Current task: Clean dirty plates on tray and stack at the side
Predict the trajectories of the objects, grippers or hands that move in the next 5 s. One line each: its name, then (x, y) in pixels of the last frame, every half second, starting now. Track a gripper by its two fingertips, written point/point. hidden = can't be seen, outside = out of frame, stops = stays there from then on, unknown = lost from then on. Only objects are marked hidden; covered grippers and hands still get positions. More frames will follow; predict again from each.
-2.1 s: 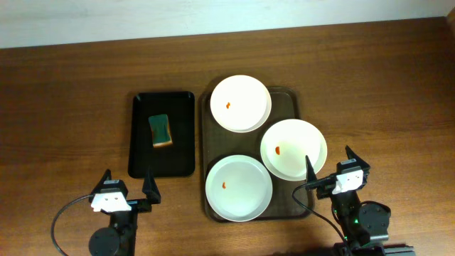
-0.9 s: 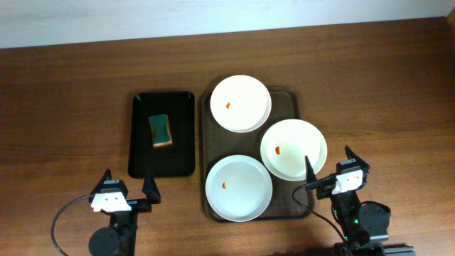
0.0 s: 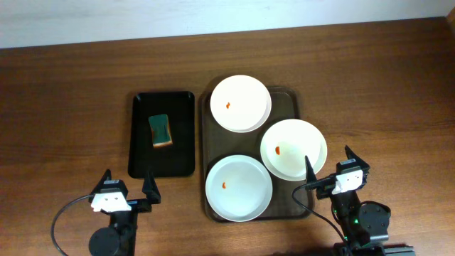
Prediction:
green and yellow sponge: (161, 131) (161, 131) (161, 131) (161, 131) (161, 131) (161, 135) (160, 142) (164, 131) (177, 109) (202, 105) (226, 102)
pale pink plate: (241, 104) (241, 104) (241, 104) (241, 104) (241, 104) (241, 104) (241, 104) (241, 104) (243, 109) (245, 116) (244, 113)
robot's left gripper: (110, 171)/(147, 166) (109, 168)/(146, 165) (81, 136)/(131, 136) (135, 109)/(159, 109) (163, 135)/(163, 135) (159, 126)/(163, 125) (152, 135)/(169, 132) (162, 130)/(162, 130) (180, 105)/(180, 105) (201, 92)/(201, 92) (223, 93)/(223, 93)
robot's right gripper: (308, 157)/(345, 148) (308, 157)/(345, 147) (317, 114)/(360, 99) (280, 87)/(308, 83) (279, 92)/(307, 90) (279, 92)/(307, 90) (279, 92)/(307, 90) (284, 91)/(310, 90) (259, 97)/(269, 96) (271, 112)/(272, 112) (273, 103)/(278, 103)

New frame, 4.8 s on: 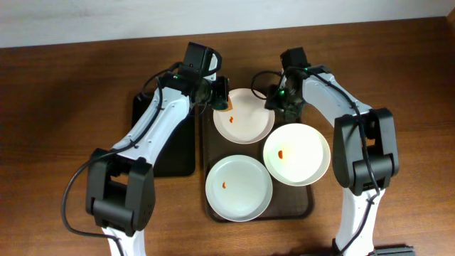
green and yellow sponge: (223, 102) (231, 102) (240, 102) (231, 110) (197, 118) (164, 126) (157, 127) stops
pale pink plate: (244, 116) (243, 108) (244, 110) (244, 111) (244, 113) (244, 114) (214, 113) (177, 112) (179, 87) (181, 92) (207, 107)
pale blue plate: (239, 188) (237, 179) stops
robot's left gripper: (223, 93)/(223, 93) (225, 90)/(225, 90) (242, 93)/(242, 93) (221, 102)/(221, 102) (193, 94)/(193, 94) (158, 121)/(159, 121) (102, 92)/(140, 83) (78, 106)/(118, 94) (78, 106)/(118, 94) (78, 106)/(118, 94) (82, 105)/(121, 92)
robot's right gripper: (266, 107)/(278, 110) (272, 109)/(273, 109) (272, 111)/(272, 111) (272, 114)/(272, 114) (272, 116)/(272, 116) (272, 113)/(272, 113) (270, 81)/(270, 81) (197, 89)/(198, 89) (194, 69)/(194, 69) (191, 71)/(191, 70) (241, 75)/(241, 75)

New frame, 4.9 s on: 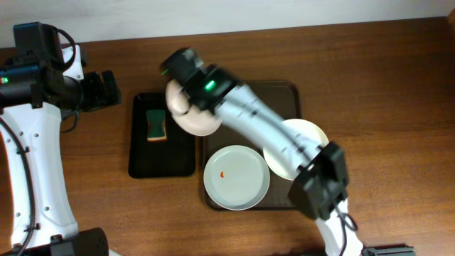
pale pink plate: (194, 107) (258, 110) (322, 114) (360, 116) stops
cream plate: (296, 149) (296, 149) (296, 149) (286, 141) (259, 121) (242, 110) (245, 112) (248, 114) stops
robot's left gripper: (79, 106)/(119, 94) (87, 103)/(125, 90) (87, 102)/(125, 89) (87, 103)/(125, 90) (87, 102)/(125, 89) (88, 102)/(126, 89) (106, 93)/(145, 84) (135, 116)/(159, 111) (157, 126)/(157, 126) (158, 135)/(160, 134) (152, 123)/(168, 120)
robot's right gripper: (213, 81)/(213, 81) (387, 98)/(387, 98) (370, 125)/(381, 136) (320, 145)/(329, 147) (303, 106)/(303, 106) (274, 106)/(285, 104) (272, 118)/(272, 118) (270, 115)/(286, 114) stops

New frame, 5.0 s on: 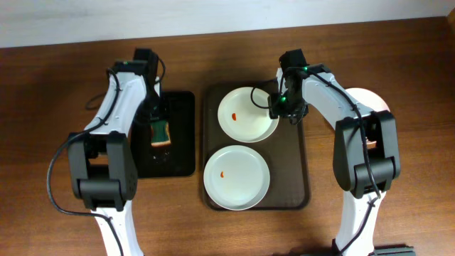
green and yellow sponge: (160, 132) (180, 111) (209, 100) (244, 110) (213, 107) (181, 104) (164, 109) (167, 126) (167, 126) hidden (167, 126)
cream plate: (248, 114) (248, 112) (248, 111) (249, 112) (250, 115) (250, 117) (251, 112) (252, 98) (178, 98) (179, 92) (256, 71)
robot's left gripper: (152, 123)/(168, 120) (163, 122)/(163, 122) (212, 87)/(212, 87) (250, 106)/(250, 106) (223, 108)/(223, 108) (187, 91)/(187, 91) (163, 118)/(171, 118) (104, 86)/(145, 79) (49, 96)/(98, 81) stops
robot's right gripper: (270, 116)/(286, 115) (274, 111)/(283, 111) (276, 110)/(278, 110) (277, 112)/(277, 112) (276, 115)/(276, 115) (278, 119)/(279, 119) (279, 119)/(281, 119) (281, 91)/(281, 91) (196, 83)/(196, 83) (194, 77)/(194, 77) (228, 82)/(228, 82)

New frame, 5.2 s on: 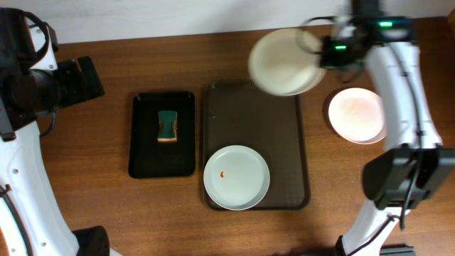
green and yellow sponge: (167, 126) (167, 126) (167, 126) (167, 126) (167, 126) (167, 132) (166, 141) (166, 140) (168, 134) (188, 124) (220, 130)
cream plate: (287, 62) (358, 112) stops
pale blue plate: (237, 178) (237, 178) (237, 178) (249, 137) (255, 134) stops
robot's left gripper: (48, 93)/(97, 79) (48, 93)/(97, 79) (48, 93)/(97, 79) (52, 90)/(100, 75) (98, 93)/(137, 84) (161, 131)/(173, 129) (154, 128)/(172, 126) (159, 135)/(168, 134) (171, 132)/(171, 132) (208, 92)/(208, 92) (251, 128)/(251, 128)
robot's right gripper: (313, 63)/(313, 63) (364, 116)/(376, 126) (262, 156)/(272, 151) (280, 126)/(280, 126) (279, 122)/(290, 118) (282, 126)/(294, 126) (281, 126)/(293, 126) (281, 126)/(293, 126) (281, 125)/(293, 125) (286, 132)/(286, 132) (286, 132)/(286, 132)

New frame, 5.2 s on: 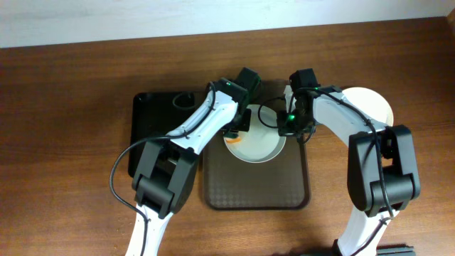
green and yellow sponge: (233, 133) (201, 116) (166, 128) (166, 128) (166, 128) hidden (166, 128) stops
pale blue plate: (255, 134) (255, 134) (257, 134) (217, 112) (169, 100) (173, 97) (205, 107) (284, 97) (348, 111) (360, 114) (360, 114)
robot's left gripper: (233, 129)/(233, 129) (182, 103)/(182, 103) (147, 122)/(179, 118) (59, 106)/(105, 91) (52, 110)/(100, 94) stops
robot's right gripper: (284, 133)/(284, 133) (284, 135)/(284, 135) (284, 134)/(287, 134) (245, 97)/(245, 97) (189, 82)/(189, 81) (189, 78)/(189, 78) (228, 86)/(228, 86) (405, 111)/(405, 112) (382, 119)/(391, 127) (278, 93)/(294, 90) (258, 100)/(289, 87)

